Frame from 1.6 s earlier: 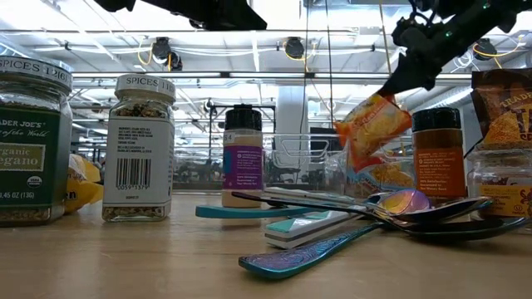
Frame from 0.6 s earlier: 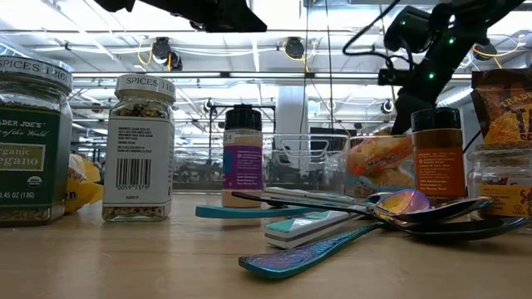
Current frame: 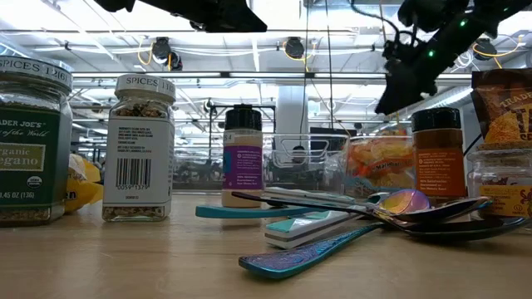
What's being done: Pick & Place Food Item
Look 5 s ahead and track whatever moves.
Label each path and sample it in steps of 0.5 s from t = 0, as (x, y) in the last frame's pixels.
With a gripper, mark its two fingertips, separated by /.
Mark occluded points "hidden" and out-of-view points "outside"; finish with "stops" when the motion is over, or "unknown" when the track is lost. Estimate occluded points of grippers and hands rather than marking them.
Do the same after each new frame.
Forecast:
yellow ramen packet: (66, 184) (66, 184) (66, 184) (66, 184) (66, 184) (66, 184) (65, 183) (56, 176) (71, 148) (132, 114) (207, 85)
robot's left gripper: (249, 29)/(267, 28) (249, 31)/(266, 31) (249, 32)/(266, 32) (244, 35)/(257, 36) (128, 71)/(123, 52) (34, 144)/(20, 132) (34, 177)/(16, 168) (22, 173)/(16, 171) (47, 137)/(47, 137) (162, 40)/(162, 40) (233, 22)/(233, 22)
robot's right gripper: (375, 111)/(383, 113) (378, 141)/(378, 141) (378, 148)/(378, 148) (371, 92)/(373, 96) (367, 25)/(363, 36) (365, 3)/(360, 14) (365, 4)/(359, 14) (365, 5)/(359, 15) (365, 8)/(360, 18) (360, 16)/(356, 26) (325, 8)/(327, 27)

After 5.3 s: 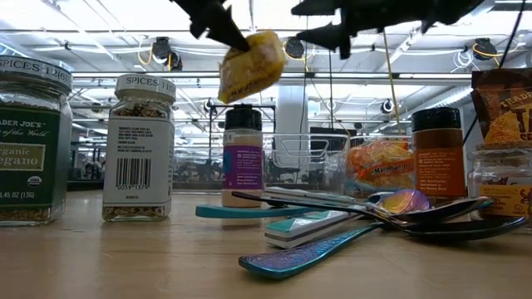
yellow ramen packet: (252, 67) (256, 75) (260, 77) (285, 83) (340, 103) (364, 117) (367, 127) (370, 138) (372, 142) stops
robot's left gripper: (250, 51)/(250, 51) (255, 60)/(255, 60) (256, 60)/(256, 60) (251, 39)/(255, 40) (234, 55)/(239, 54) (235, 64)/(239, 61) (234, 64)/(239, 61) (234, 65)/(239, 62) (234, 65)/(239, 62) (234, 65)/(239, 62) (237, 61)/(244, 57)
robot's right gripper: (293, 14)/(298, 37) (271, 44)/(276, 65) (272, 55)/(273, 61) (283, 47)/(283, 47) (343, 77)/(343, 77) (356, 104)/(356, 104) (376, 138)/(378, 139) (373, 131)/(382, 131) (368, 63)/(368, 75) (438, 5)/(410, 31) (445, 72)/(418, 89)

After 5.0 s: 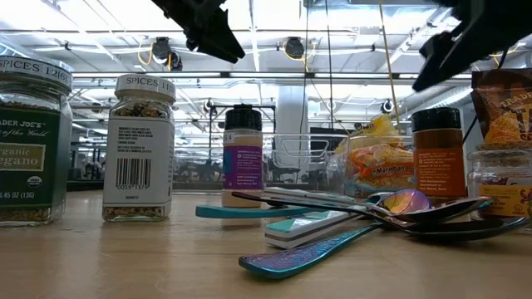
orange spice bottle with black cap: (438, 159) (419, 142) (400, 125) (354, 97) (298, 87) (280, 141) (277, 159) (275, 168) stops
robot's right gripper: (445, 72)/(418, 89) (449, 115)/(418, 126) (444, 118)/(423, 126) (352, 52)/(347, 62) (298, 58)/(300, 66) (278, 127)/(283, 131) (274, 142)/(279, 145) (286, 116)/(288, 120) (412, 17)/(399, 37) outside outside/(527, 54)

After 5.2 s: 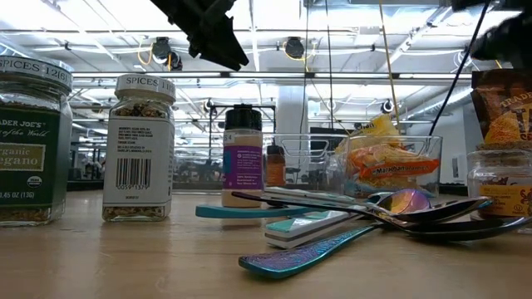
taco seasoning packet: (511, 137) (501, 134) (432, 105) (345, 81) (319, 119) (311, 154) (310, 166) stops
robot's right gripper: outside outside (459, 59)/(459, 59) (349, 44)/(349, 44) (322, 93)/(322, 93) (316, 140)/(316, 140) (314, 138)/(314, 138) (329, 34)/(322, 48) outside outside outside

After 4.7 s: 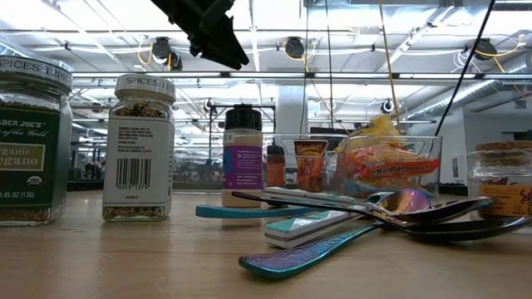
beige spice jar with white label: hidden hidden hidden hidden hidden hidden (314, 99) (315, 141) (319, 159) (321, 163) (320, 164)
robot's right gripper: outside outside outside outside outside/(495, 48) outside/(344, 25) (317, 83)/(317, 92) (321, 129)/(319, 133) (331, 144)/(326, 148) (329, 137)/(324, 138) (328, 130)/(322, 135)

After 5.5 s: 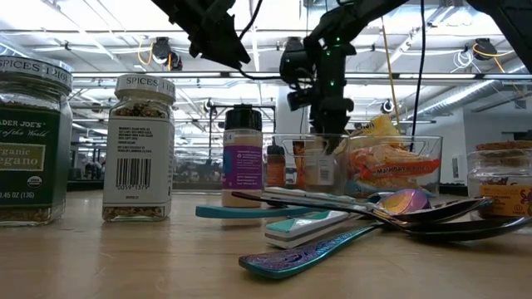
spice bottle with purple label: (243, 157) (243, 157) (243, 157) (243, 157) (243, 157) (243, 157) (245, 152) (250, 140) (269, 97) (278, 89) (276, 110)
robot's left gripper: (241, 68)/(249, 62) (241, 68)/(249, 62) (242, 66)/(250, 61) (251, 56)/(260, 46) (252, 52)/(246, 37) (252, 107)/(248, 101) (249, 128)/(248, 124) (248, 128)/(247, 124) (272, 61)/(275, 55) (272, 72)/(278, 67) (274, 105)/(281, 101)
robot's right gripper: (334, 151)/(327, 151) (338, 140)/(330, 138) (346, 55)/(346, 70) outside/(358, 28) outside/(378, 25) outside/(376, 30) outside/(376, 30) outside/(375, 32) (392, 8)/(372, 38) stops

